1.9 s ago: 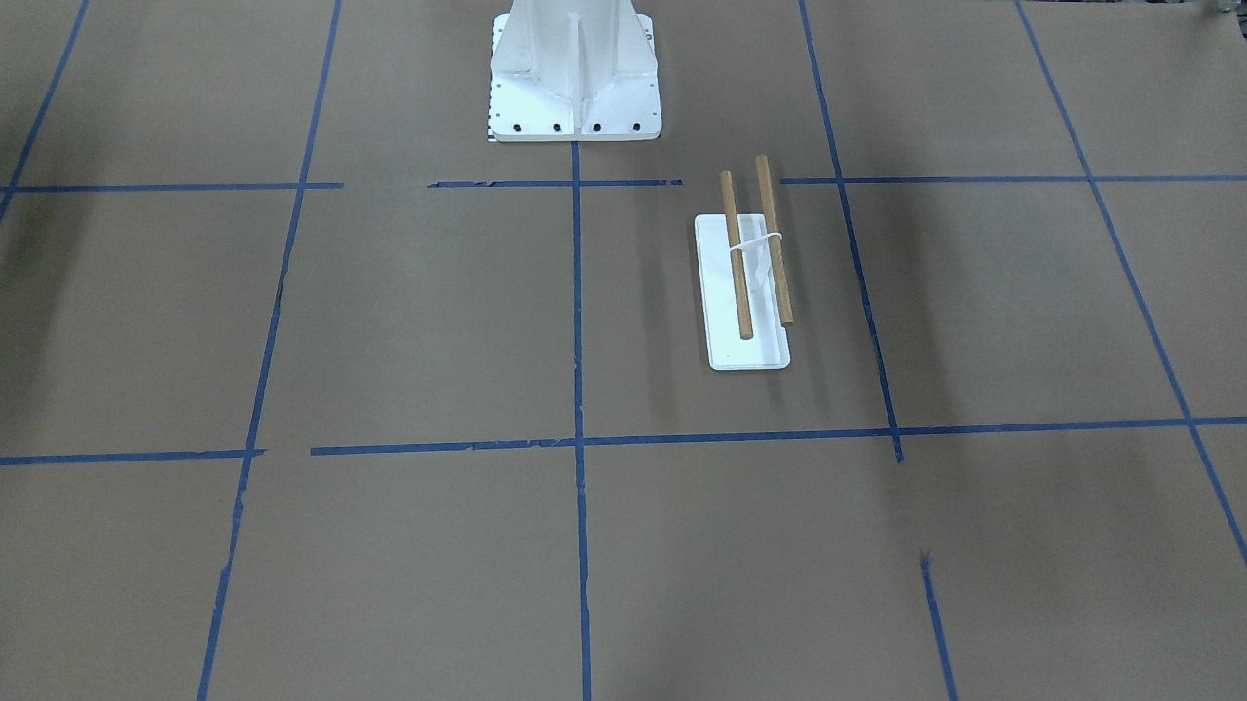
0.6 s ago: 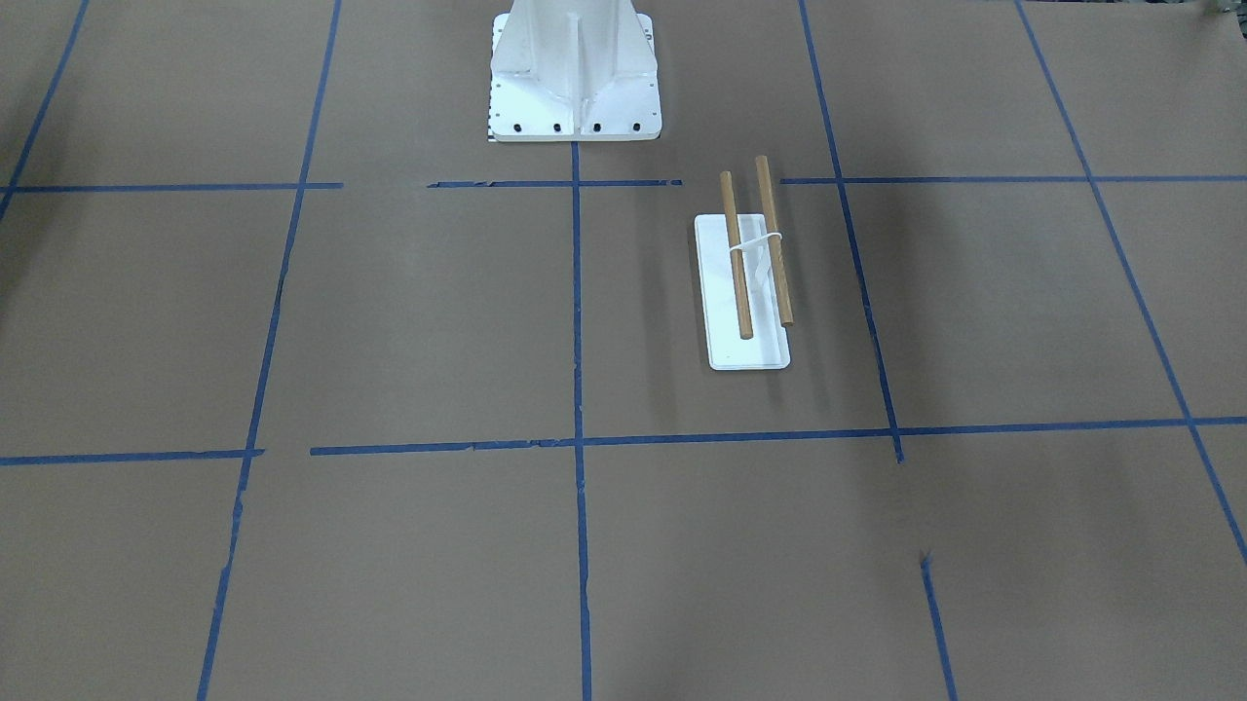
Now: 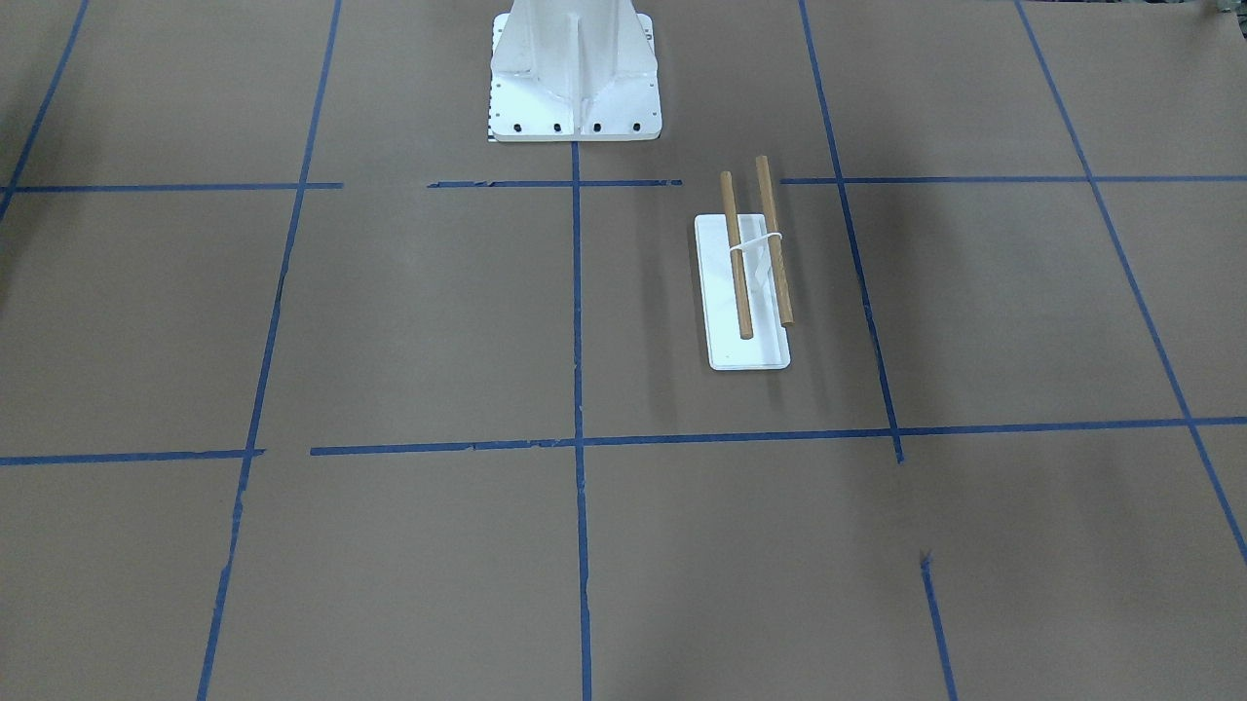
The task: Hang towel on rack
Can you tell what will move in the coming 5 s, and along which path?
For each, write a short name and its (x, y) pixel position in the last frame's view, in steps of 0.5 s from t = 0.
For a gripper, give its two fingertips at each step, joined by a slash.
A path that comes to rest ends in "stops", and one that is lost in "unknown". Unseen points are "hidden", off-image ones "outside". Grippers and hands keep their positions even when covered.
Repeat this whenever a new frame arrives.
purple towel: hidden hidden hidden hidden hidden (144, 434) (275, 377) (449, 302) (580, 244) (587, 239) (593, 234)
robot's left gripper: outside outside outside outside outside outside/(1244, 334) (1107, 358)/(1056, 334) (844, 310)/(812, 295) (694, 252)/(652, 232) (655, 235)/(611, 212) (635, 234)/(598, 215)
robot's right gripper: outside outside outside outside outside (47, 441)/(36, 446) (411, 321)/(403, 328) (548, 254)/(540, 261) (580, 221)/(573, 229) (591, 211)/(585, 219) (595, 210)/(588, 218)

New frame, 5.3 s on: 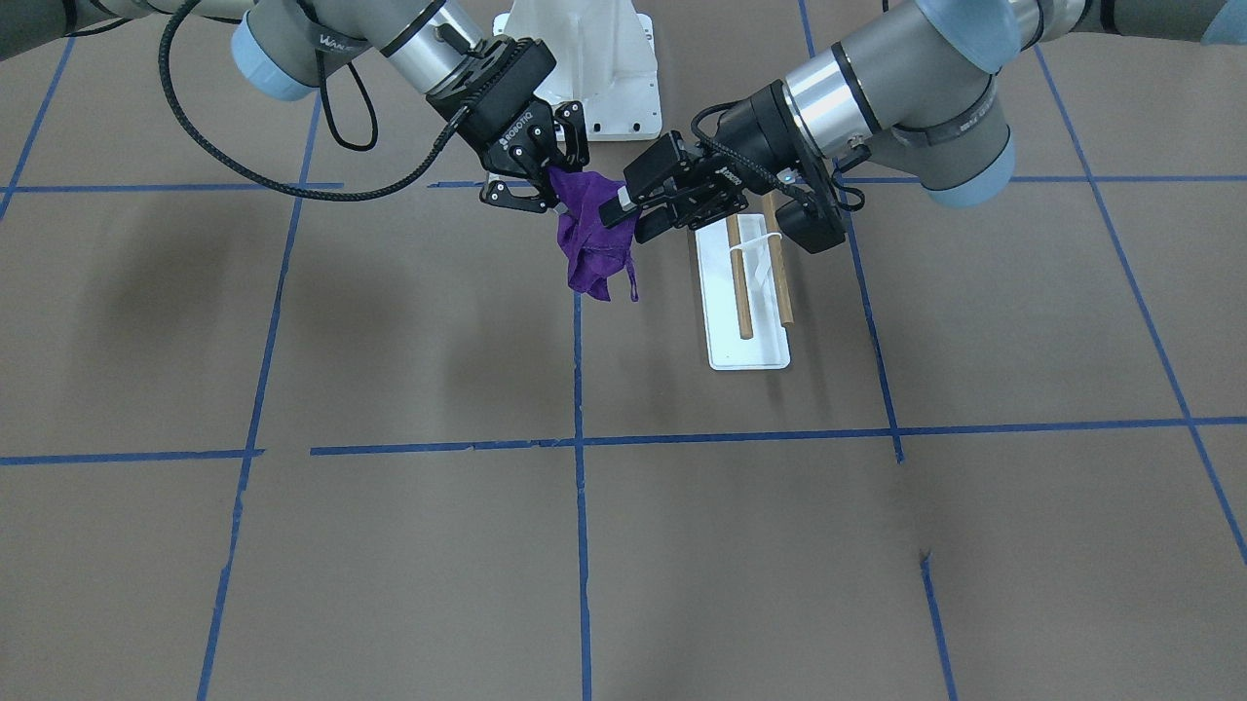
purple towel: (596, 232) (602, 239) (608, 247) (614, 255) (657, 255) (705, 228) (737, 204) (750, 208) (764, 212) (766, 218) (753, 227)
robot's left gripper: (622, 231)/(599, 220) (612, 223)/(610, 222) (612, 222)/(610, 221) (616, 223)/(614, 222) (670, 234)/(669, 234) (711, 174)/(710, 173) (769, 152)/(767, 152) (827, 156)/(824, 156) (793, 171)/(790, 170) (758, 194)/(755, 194) (752, 197)/(736, 197)
robot's right gripper: (597, 210)/(591, 217) (596, 205)/(587, 214) (594, 170)/(550, 217) (543, 141)/(478, 197) (369, 189)/(276, 222) (261, 219)/(154, 235) (233, 226)/(125, 238) (228, 228)/(121, 239) stops

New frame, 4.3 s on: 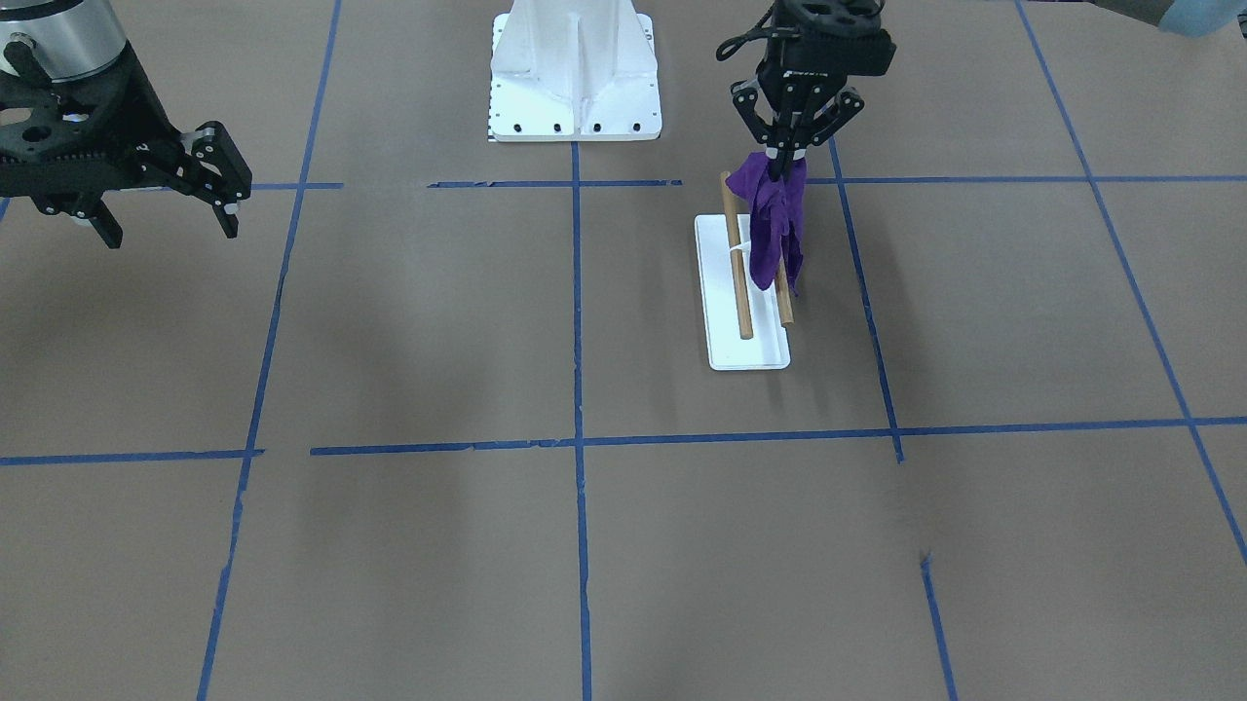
purple towel: (772, 214) (759, 223) (746, 233) (736, 240) stops
robot's left gripper: (766, 186)/(764, 186) (748, 199)/(745, 199) (776, 192)/(724, 189) (880, 211)/(791, 202) (1093, 261)/(988, 245) outside outside outside outside stops
robot's right gripper: (226, 231)/(120, 242) (225, 232)/(119, 242) (207, 235)/(101, 245) (126, 244)/(15, 254) outside outside outside outside stops

